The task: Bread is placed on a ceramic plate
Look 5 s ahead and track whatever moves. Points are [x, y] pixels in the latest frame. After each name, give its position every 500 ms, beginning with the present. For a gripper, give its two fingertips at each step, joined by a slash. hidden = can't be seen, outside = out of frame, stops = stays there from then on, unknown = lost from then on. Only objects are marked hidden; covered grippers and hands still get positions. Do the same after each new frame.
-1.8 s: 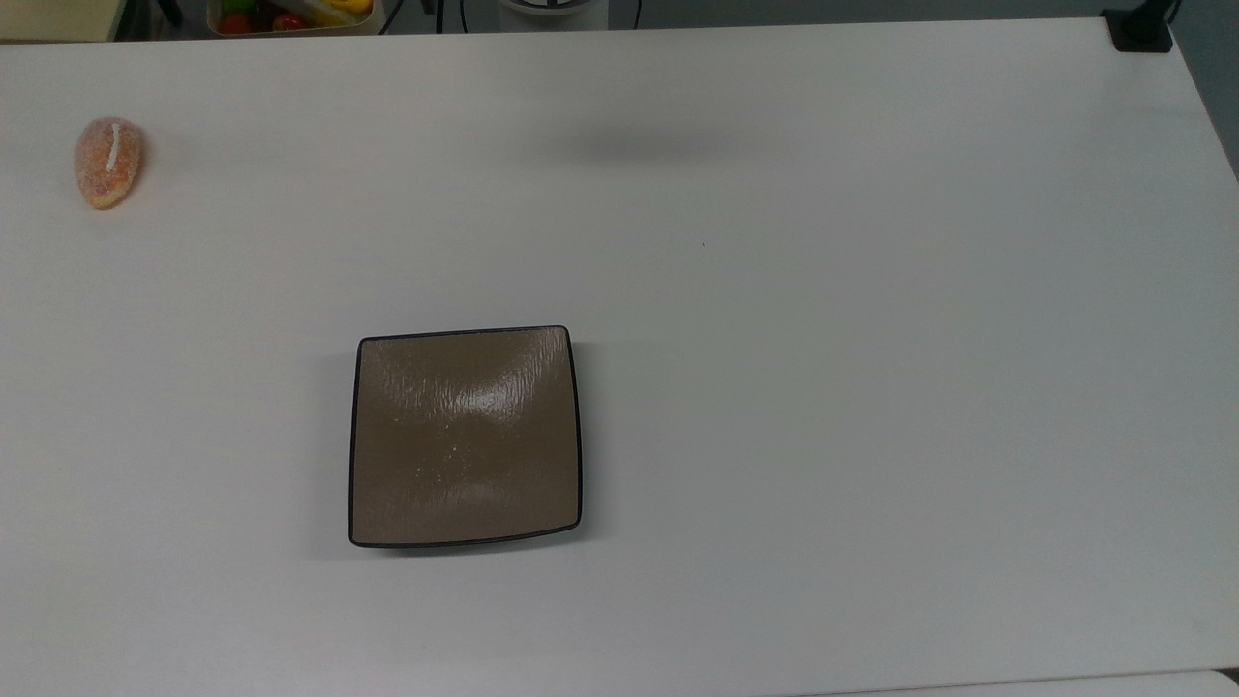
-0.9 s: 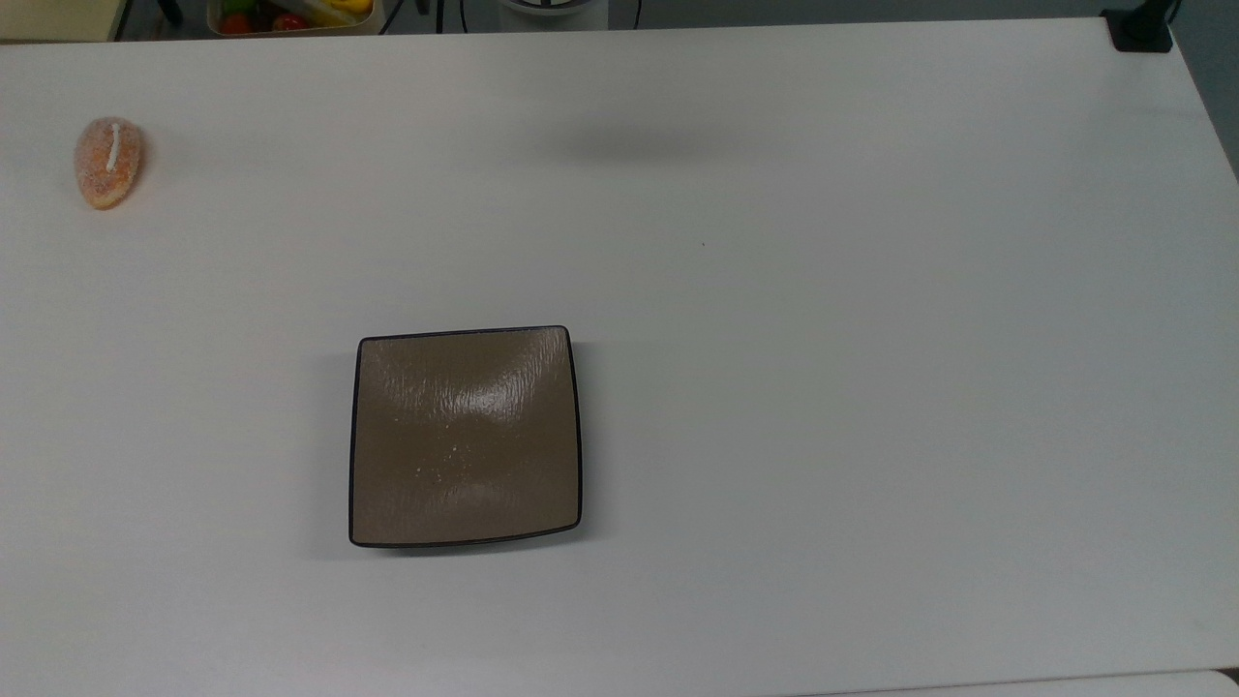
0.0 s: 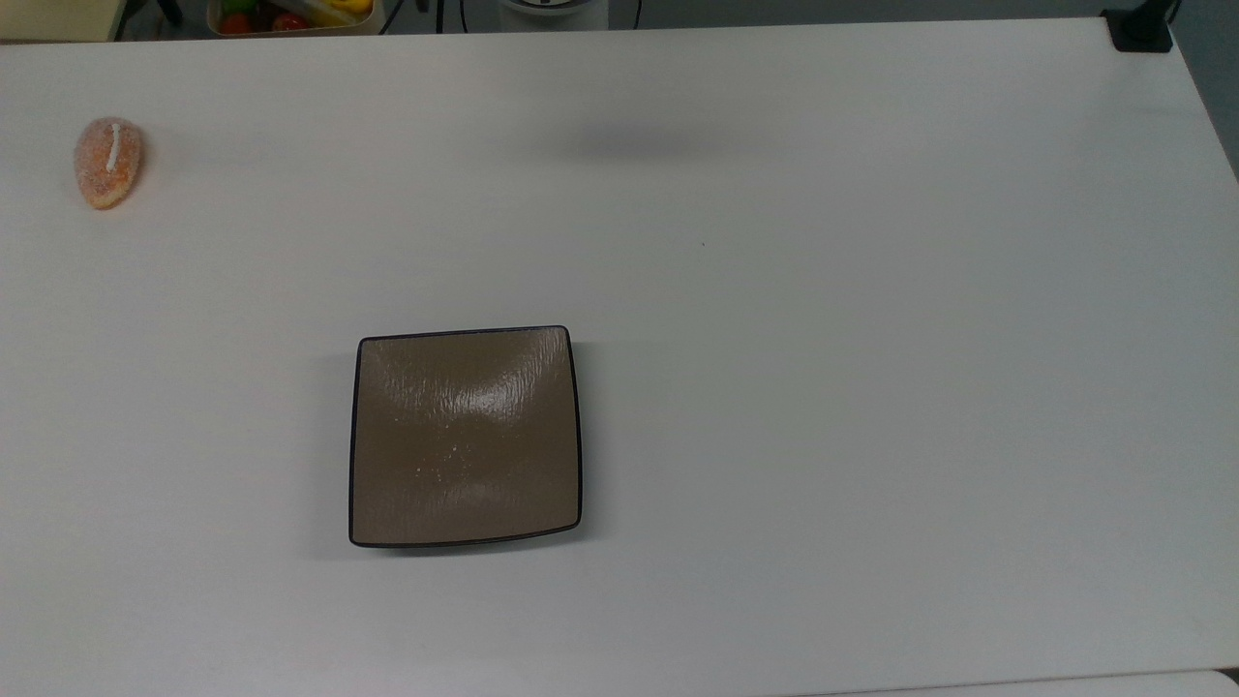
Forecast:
oval sesame bread roll: [108, 163] [108, 163] [108, 163] [108, 163] [108, 163] [108, 163] [108, 163] [108, 163] [108, 165] [107, 154] [120, 99]
black two-finger gripper: [424, 12]/[548, 4] outside outside outside [59, 60]/[167, 56] [49, 108]/[149, 111] [61, 136]/[154, 140] [70, 148]/[159, 152] [82, 158]/[143, 163] [88, 147]/[130, 153] [100, 87]/[139, 91]

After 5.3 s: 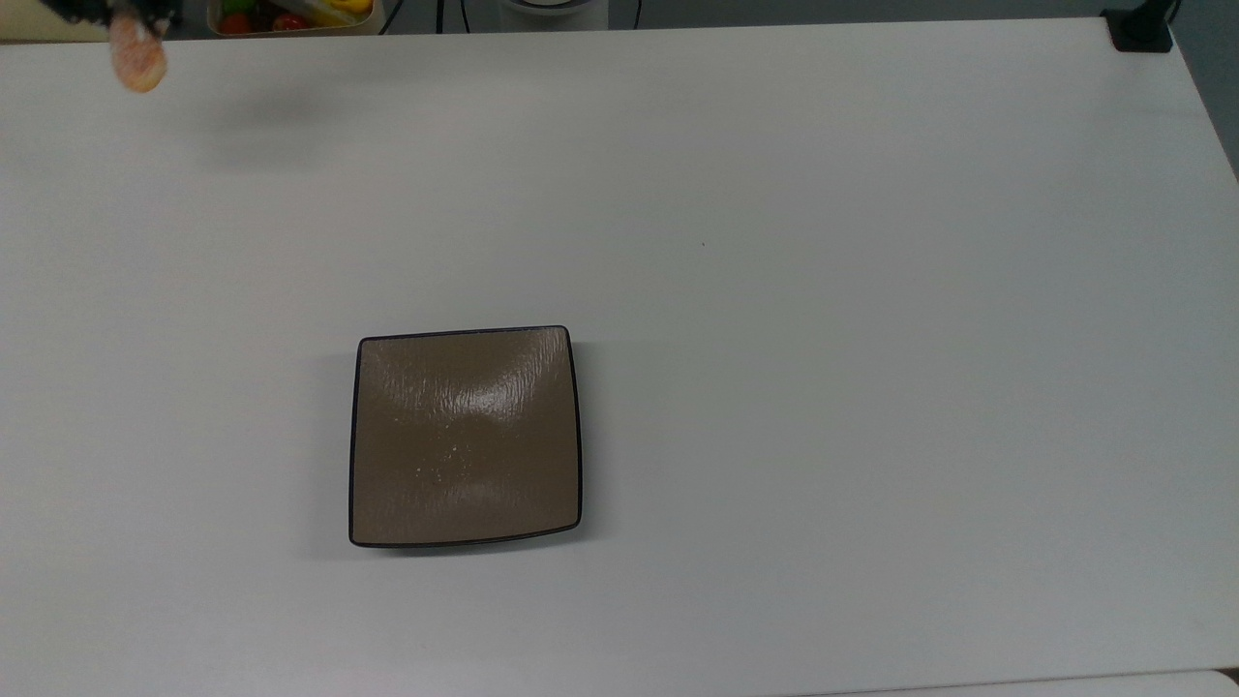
oval sesame bread roll: [136, 48] [259, 31] [339, 114] [390, 254] [438, 373] [459, 419] [466, 431] [473, 438] stops
black two-finger gripper: [114, 33]/[155, 35] [232, 15]/[277, 14] [310, 102]/[359, 98] [363, 245]/[412, 241] [414, 367]/[461, 362] [430, 420]/[488, 415] [415, 426]/[506, 419] [397, 339]/[514, 330] [381, 172]/[509, 159] outside [429, 17]/[549, 17]

